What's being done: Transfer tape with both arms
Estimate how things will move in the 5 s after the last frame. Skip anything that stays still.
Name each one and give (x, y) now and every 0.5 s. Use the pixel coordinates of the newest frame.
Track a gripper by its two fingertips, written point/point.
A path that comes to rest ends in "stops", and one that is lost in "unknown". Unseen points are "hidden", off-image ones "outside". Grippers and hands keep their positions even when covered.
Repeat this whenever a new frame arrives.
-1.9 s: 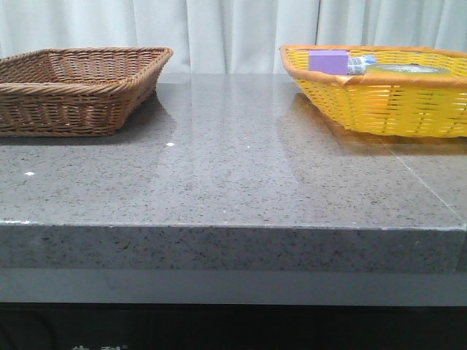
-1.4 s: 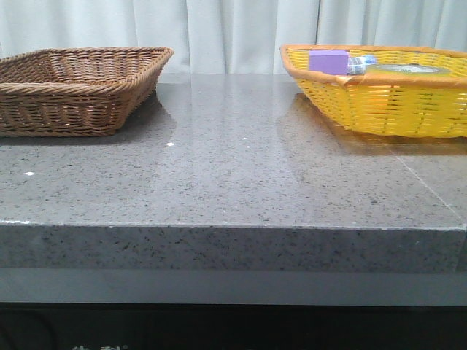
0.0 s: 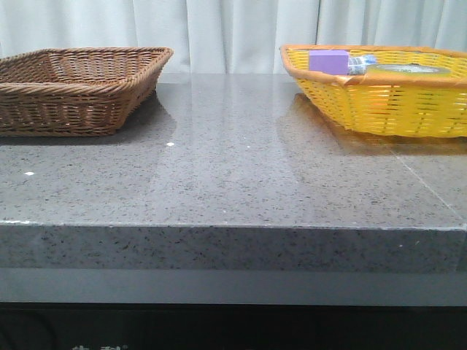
yellow tape roll: (408, 88) (408, 88) (408, 88) (408, 88) (408, 88) (408, 88) (408, 88) (409, 69) (381, 24) (304, 4) (233, 14)
robot's right gripper: outside outside outside outside outside (429, 49)/outside (416, 77)/(448, 79) (427, 68)/(444, 69) (424, 11)/(440, 13) outside outside

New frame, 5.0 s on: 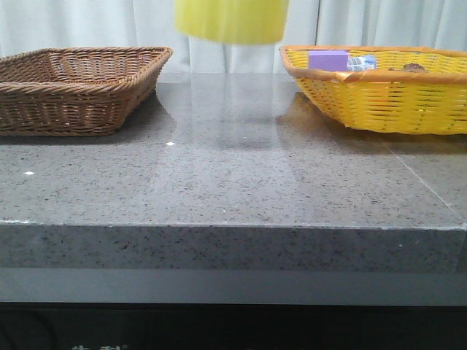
yellow tape roll: (231, 14) (215, 83) (211, 125) (211, 133) stops
robot's left gripper: outside outside outside outside outside outside outside outside outside (197, 61)/(203, 75) (210, 126)/(215, 144)
robot's right gripper: outside (223, 59)/(234, 56) (220, 101)/(230, 97) (207, 65)/(231, 61) outside outside outside stops

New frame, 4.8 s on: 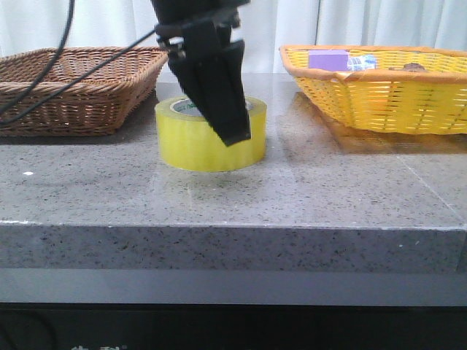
yellow tape roll: (211, 133) (211, 133) (207, 128) (164, 76) (121, 23) (80, 22) (49, 55) (55, 69) (61, 82) stops
robot's left gripper: (215, 108)/(222, 124) (204, 137)/(207, 151) (205, 141)/(207, 148) (225, 60)/(229, 66) outside (70, 3)/(81, 5) (75, 66)/(86, 67) (73, 76)/(99, 77) outside outside outside

